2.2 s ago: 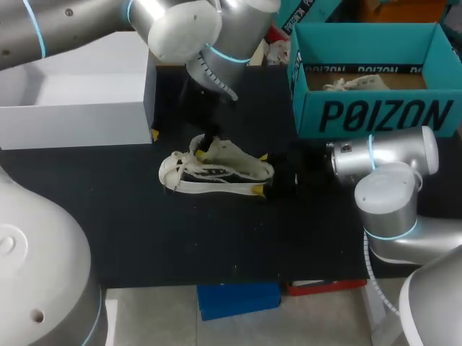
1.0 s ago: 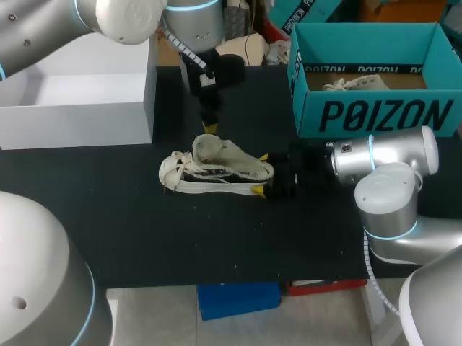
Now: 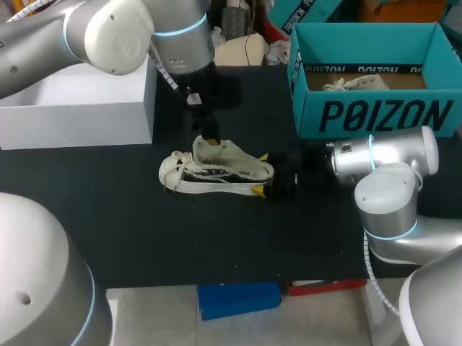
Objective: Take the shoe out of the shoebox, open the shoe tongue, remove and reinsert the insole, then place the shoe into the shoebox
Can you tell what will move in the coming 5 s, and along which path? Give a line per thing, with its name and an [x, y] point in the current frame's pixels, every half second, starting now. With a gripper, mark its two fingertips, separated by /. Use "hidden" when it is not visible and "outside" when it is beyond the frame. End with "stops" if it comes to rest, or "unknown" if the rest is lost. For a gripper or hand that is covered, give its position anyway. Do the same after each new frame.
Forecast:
robot's left gripper: [217, 146]/[217, 146] [223, 144]/[223, 144] [224, 152]/[224, 152] [227, 161]/[227, 161] [230, 169]/[230, 169] [227, 181]/[227, 181] [227, 184]/[227, 184] [228, 187]/[228, 187] [231, 183]/[228, 189] [228, 180]/[225, 190] [221, 179]/[220, 190]

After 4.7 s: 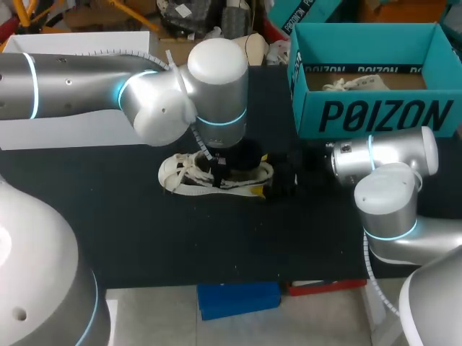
robot's left gripper: [226, 180]/[224, 190] [219, 177]/[219, 190] [220, 172]/[221, 187] [221, 180]/[221, 183] [223, 173]/[223, 175] [225, 164]/[225, 165] [227, 167]/[227, 168] [232, 163]/[228, 177] [239, 163]/[237, 176] [252, 163]/[251, 171] [257, 164]/[257, 167]

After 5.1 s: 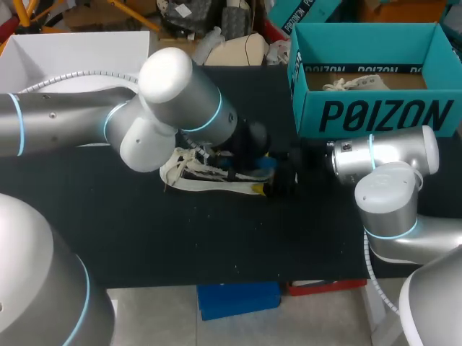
blue insole: [227, 167] [242, 151] [249, 135] [241, 128] [238, 124] [243, 114] [253, 103] [255, 93] stops
robot's left gripper: [258, 164]/[258, 167] [271, 147]/[271, 150] [287, 116]/[287, 119] [269, 111]/[269, 113] [258, 99]/[259, 101] [254, 77]/[255, 78] [268, 63]/[268, 64] [268, 53]/[269, 54] stops
robot's right gripper: [251, 188]/[255, 166] [251, 188]/[255, 166] [251, 188]/[255, 166] [251, 188]/[255, 166] [251, 188]/[255, 166] [251, 188]/[255, 166] [251, 188]/[255, 166] [251, 188]/[255, 166] [255, 194]/[259, 168] [262, 191]/[265, 164] [259, 191]/[260, 164]

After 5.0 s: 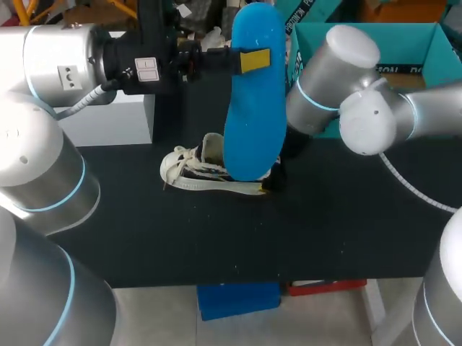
robot's right gripper: [259, 191]/[260, 164] [254, 191]/[256, 165] [254, 191]/[257, 164] [252, 184]/[257, 158] [247, 183]/[252, 156] [256, 181]/[261, 154] [259, 184]/[264, 157] [261, 187]/[266, 160] [261, 188]/[267, 161] [265, 186]/[270, 158] [255, 174]/[259, 145]

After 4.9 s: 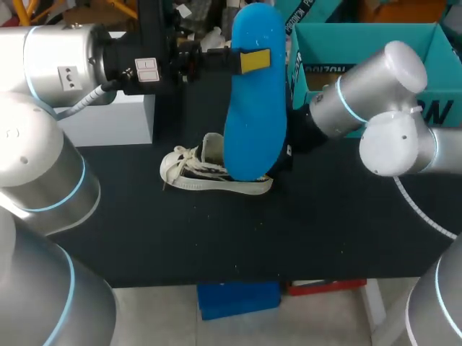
black and white canvas sneaker: [217, 168] [217, 168] [217, 168] [217, 168] [218, 167] [219, 165] [225, 155] [233, 137] [233, 140] [233, 144] [234, 148]
robot's right gripper: [258, 175]/[262, 147] [244, 170]/[244, 142] [234, 167]/[235, 142] [232, 163]/[233, 150] [230, 158]/[230, 158] [230, 158]/[230, 158] [236, 144]/[236, 144] [248, 128]/[249, 128] [250, 133]/[251, 132] [240, 140]/[241, 140] [242, 149]/[243, 149]

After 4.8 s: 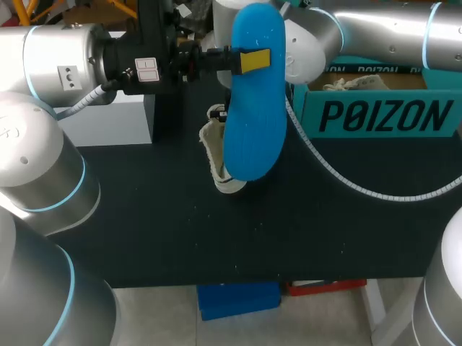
black and white canvas sneaker: [232, 146] [236, 151] stops
blue insole: [255, 94] [255, 94] [255, 94] [255, 94] [255, 94] [255, 94] [255, 94] [255, 94] [255, 90] [253, 94] [249, 108]
robot's left gripper: [269, 54]/[269, 55] [269, 54]/[269, 55] [269, 54]/[269, 55] [269, 54]/[269, 55] [269, 54]/[269, 55] [269, 54]/[269, 55] [269, 54]/[269, 55] [269, 54]/[269, 55] [269, 54]/[269, 55] [266, 65]/[267, 69] [260, 88]/[261, 92]
robot's right gripper: [241, 145]/[242, 145] [240, 152]/[248, 152] [222, 134]/[256, 139] [225, 128]/[256, 134] [230, 122]/[258, 133] [237, 102]/[256, 122] [246, 92]/[252, 116] [250, 94]/[254, 116] stops

